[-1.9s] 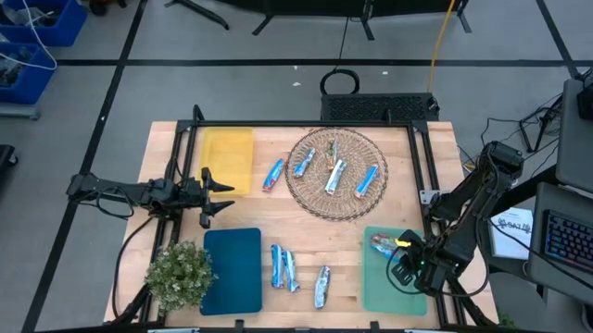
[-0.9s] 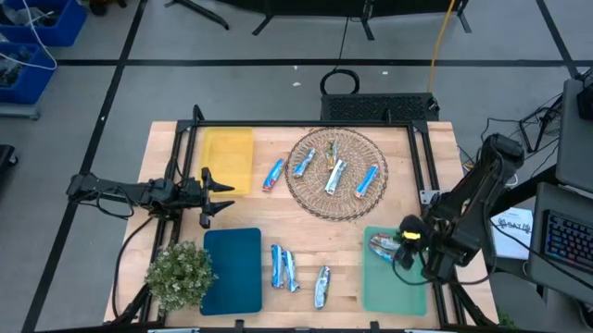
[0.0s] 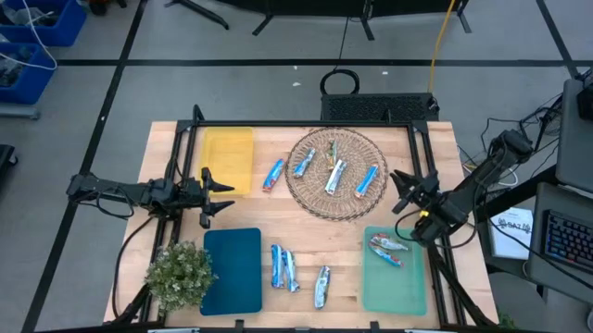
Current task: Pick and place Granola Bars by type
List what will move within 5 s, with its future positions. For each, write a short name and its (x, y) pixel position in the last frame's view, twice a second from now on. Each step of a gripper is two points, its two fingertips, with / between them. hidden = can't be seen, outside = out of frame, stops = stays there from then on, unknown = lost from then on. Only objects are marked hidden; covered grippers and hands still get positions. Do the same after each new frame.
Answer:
robot's left gripper: (235, 189)/(235, 202) (235, 189)/(235, 202) (235, 189)/(235, 202) (235, 189)/(235, 202) (235, 189)/(235, 202) (235, 189)/(235, 202) (235, 189)/(235, 202) (234, 187)/(234, 200) (235, 186)/(236, 196) (248, 184)/(253, 193) (267, 186)/(275, 193)
robot's right gripper: (392, 173)/(394, 171) (385, 183)/(386, 181) (363, 181)/(364, 179) (356, 171)/(357, 169) (368, 162)/(368, 161) (369, 168)/(370, 166) stops

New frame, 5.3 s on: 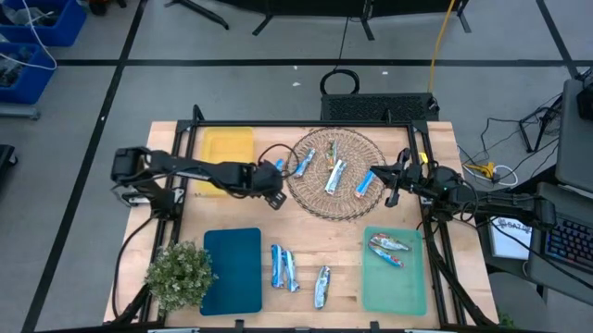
red and blue granola bar: (273, 175) hidden hidden hidden hidden hidden (288, 175) (312, 188) (316, 188) (320, 188) (321, 190)
robot's left gripper: (266, 182)/(275, 189) (260, 180)/(269, 187) (260, 179)/(269, 185) (263, 181)/(271, 187) (263, 181)/(272, 187) (272, 187)/(273, 189) (280, 183)/(281, 184) (306, 197)/(306, 199) (303, 193)/(303, 195) (313, 198)/(312, 200) (313, 201)/(312, 203)
robot's right gripper: (370, 170)/(370, 169) (369, 170)/(370, 169) (369, 170)/(370, 169) (369, 170)/(369, 169) (369, 170)/(369, 169) (369, 170)/(369, 169) (368, 171)/(369, 170) (368, 172)/(368, 171) (372, 184)/(372, 183) (358, 184)/(358, 183) (339, 185)/(339, 184)

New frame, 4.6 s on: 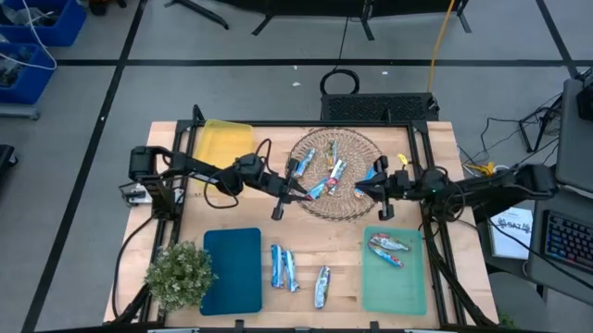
red and blue granola bar: (321, 188) (321, 191) (321, 191) (320, 191) (320, 191) (320, 191) (320, 190) (321, 185) (335, 187) (352, 209) (364, 214)
robot's left gripper: (314, 198)/(313, 199) (313, 201)/(312, 203) (313, 201)/(312, 203) (313, 201)/(312, 203) (313, 201)/(312, 203) (313, 201)/(312, 203) (314, 199)/(312, 202) (309, 184)/(306, 189) (293, 170)/(291, 175) (279, 161)/(279, 167) (271, 155)/(271, 161)
robot's right gripper: (355, 184)/(355, 183) (336, 185)/(336, 184) (336, 189)/(335, 185) (335, 192)/(334, 176) (330, 192)/(329, 177) (330, 189)/(329, 181) (330, 185)/(330, 184) (333, 183)/(333, 182) (346, 180)/(346, 179) (361, 199)/(361, 199) (375, 206)/(375, 206)

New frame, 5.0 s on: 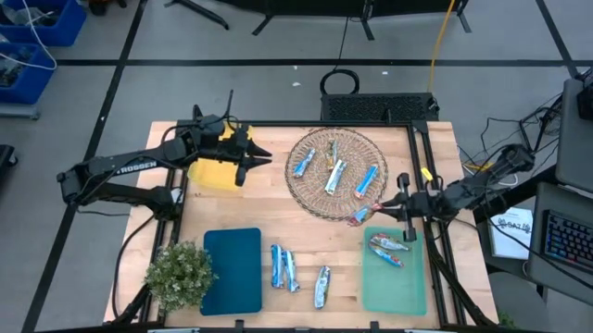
red and blue granola bar: (364, 214) (374, 234) (384, 255) (390, 265) (388, 264) (388, 267) (388, 269) (386, 273) stops
robot's left gripper: (271, 155)/(271, 161) (272, 154)/(272, 159) (272, 154)/(272, 159) (272, 154)/(272, 159) (272, 154)/(272, 159) (272, 154)/(272, 159) (272, 154)/(272, 159) (272, 154)/(272, 159) (273, 151)/(273, 156) (267, 165)/(265, 170) (238, 154)/(238, 159)
robot's right gripper: (375, 206)/(375, 206) (382, 222)/(382, 221) (386, 240)/(386, 240) (388, 254)/(388, 254) (387, 252)/(387, 252) (385, 253)/(385, 253) (385, 254)/(385, 252) (383, 257)/(383, 251) (363, 232)/(361, 222) (355, 184)/(356, 176) (354, 177)/(356, 169)

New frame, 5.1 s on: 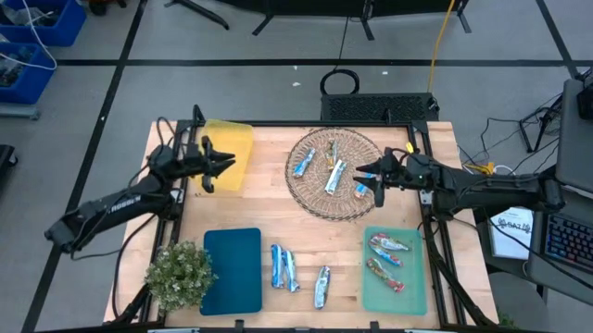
robot's left gripper: (235, 156)/(235, 161) (229, 154)/(231, 157) (230, 161)/(233, 164) (221, 163)/(224, 168) (227, 174)/(229, 179) (231, 180)/(232, 185) (231, 186)/(232, 192) (231, 179)/(231, 185) stops
robot's right gripper: (354, 176)/(356, 168) (353, 175)/(355, 167) (353, 174)/(355, 166) (353, 175)/(356, 167) (351, 179)/(353, 171) (365, 176)/(368, 168) (364, 178)/(369, 172) (366, 174)/(373, 170) (368, 170)/(376, 169) (368, 173)/(375, 173) (367, 176)/(374, 175)

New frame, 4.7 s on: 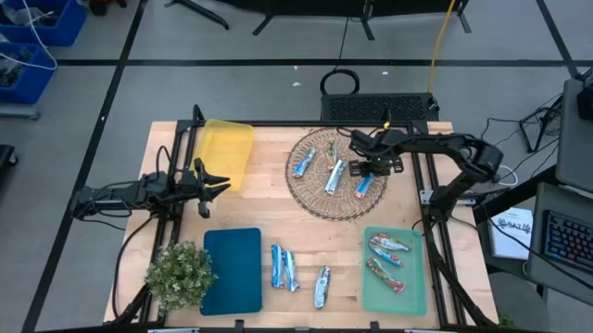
blue granola bar: (367, 180) (362, 178) (358, 176) (338, 174) (322, 176) (320, 190) (313, 193) (317, 202) (320, 211) (322, 216) (322, 216)
robot's left gripper: (231, 179)/(231, 185) (231, 179)/(231, 185) (231, 179)/(231, 185) (231, 179)/(231, 185) (230, 179)/(231, 184) (225, 172)/(225, 177) (223, 158)/(224, 163) (250, 170)/(250, 176) (286, 193)/(283, 199) (307, 194)/(303, 203) (313, 194)/(308, 207)
robot's right gripper: (368, 176)/(375, 175) (366, 175)/(369, 175) (357, 168)/(357, 168) (342, 155)/(342, 155) (318, 171)/(318, 171) (317, 181)/(317, 181) (309, 183)/(309, 183) (316, 198)/(316, 198) (315, 204)/(315, 204) (318, 209)/(318, 209) (317, 209)/(317, 209)

